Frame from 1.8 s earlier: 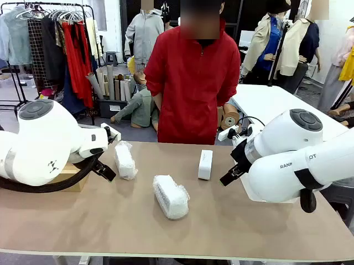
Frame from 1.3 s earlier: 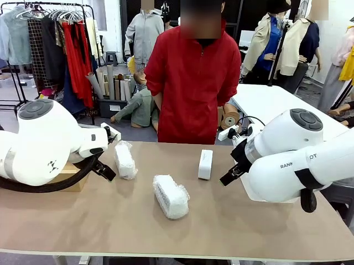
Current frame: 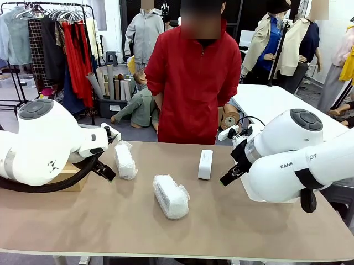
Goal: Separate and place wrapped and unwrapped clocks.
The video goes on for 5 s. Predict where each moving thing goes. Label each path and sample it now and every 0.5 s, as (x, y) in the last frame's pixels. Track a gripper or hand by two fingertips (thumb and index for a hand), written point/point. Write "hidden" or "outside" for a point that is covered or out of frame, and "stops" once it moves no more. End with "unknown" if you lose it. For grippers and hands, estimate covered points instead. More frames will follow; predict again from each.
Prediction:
robot's left gripper: (111, 180)/(93, 168) (111, 180)/(93, 168) (112, 181)/(94, 169) (115, 177)/(99, 165) (108, 170)/(97, 157) (105, 169)/(95, 156) (108, 170)/(101, 157) (104, 157)/(107, 144) (104, 142)/(106, 127) stops
robot's right gripper: (239, 171)/(222, 183) (239, 171)/(222, 183) (237, 172)/(220, 185) (229, 173)/(213, 186) (233, 162)/(220, 174) (236, 159)/(224, 170) (235, 159)/(224, 171) (231, 141)/(226, 153) (234, 124)/(232, 136) (241, 120)/(243, 133) (241, 121)/(243, 134)

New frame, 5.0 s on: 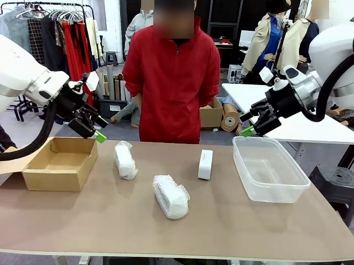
hand on the left: outside outside outside outside outside outside outside (139, 139)/(135, 142) (153, 143)/(149, 150) (167, 146)/(163, 158) (173, 148)/(169, 162)
robot's left gripper: (104, 140)/(106, 125) (91, 142)/(97, 127) (81, 129)/(89, 116) (78, 121)/(86, 109) (75, 120)/(83, 109) stops
robot's right gripper: (241, 121)/(243, 134) (243, 117)/(246, 131) (253, 108)/(258, 124) (257, 108)/(264, 121) stops

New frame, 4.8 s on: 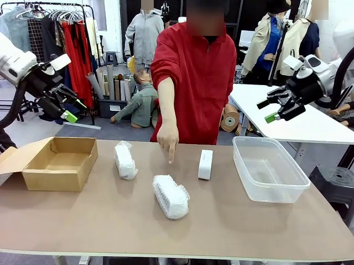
hand on the left: (175, 148)/(171, 162) (171, 148)/(167, 162) (168, 148)/(164, 162) (168, 148)/(164, 162) (168, 147)/(164, 161) (169, 147)/(164, 161) (169, 147)/(165, 160) (168, 146)/(164, 159) (167, 145)/(162, 158) (167, 145)/(163, 157) (169, 145)/(165, 158)
robot's left gripper: (75, 121)/(84, 110) (75, 121)/(84, 110) (75, 121)/(84, 110) (75, 121)/(85, 110) (91, 123)/(100, 113) (111, 119)/(110, 111) (119, 126)/(117, 117) (117, 125)/(115, 116) (140, 134)/(128, 128) (171, 154)/(150, 147) (185, 162)/(162, 156)

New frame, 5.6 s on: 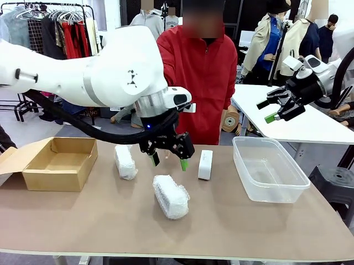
robot's left gripper: (186, 167)/(160, 162) (185, 170)/(155, 171) (182, 182)/(153, 187) (184, 190)/(158, 197) (184, 187)/(158, 194) (179, 181)/(156, 189) (181, 181)/(158, 191) (183, 183)/(161, 193) (182, 187)/(160, 197) (180, 191)/(162, 199) (177, 192)/(164, 197)

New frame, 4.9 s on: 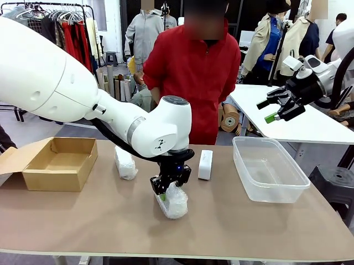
large bubble-wrapped clock: (170, 197) (168, 185) (164, 160) (161, 138) (163, 130) (164, 123) (164, 120) (163, 115) (146, 106) (111, 101) (92, 101)
robot's left gripper: (177, 192)/(165, 197) (176, 183)/(162, 187) (173, 159)/(155, 160) (171, 132)/(153, 130) (173, 119)/(155, 117) (175, 117)/(157, 115) (175, 117)/(157, 115) (175, 117)/(157, 115) (158, 97)/(141, 94) (118, 96)/(103, 92) (95, 102)/(80, 96)

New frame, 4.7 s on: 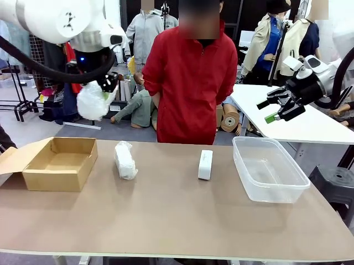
large bubble-wrapped clock: (96, 98) (89, 102) (82, 110) (72, 122) (60, 140) (66, 140) (64, 141) (62, 144) (59, 149) (57, 153) (56, 155)
robot's left gripper: (105, 98)/(90, 93) (96, 103)/(81, 98) (96, 103)/(81, 97) (79, 124)/(65, 119) (66, 140)/(52, 137) (72, 139)/(59, 136) (72, 140)/(59, 137) (66, 145)/(53, 143) (64, 151)/(51, 148) (63, 154)/(51, 151) (62, 156)/(49, 153)

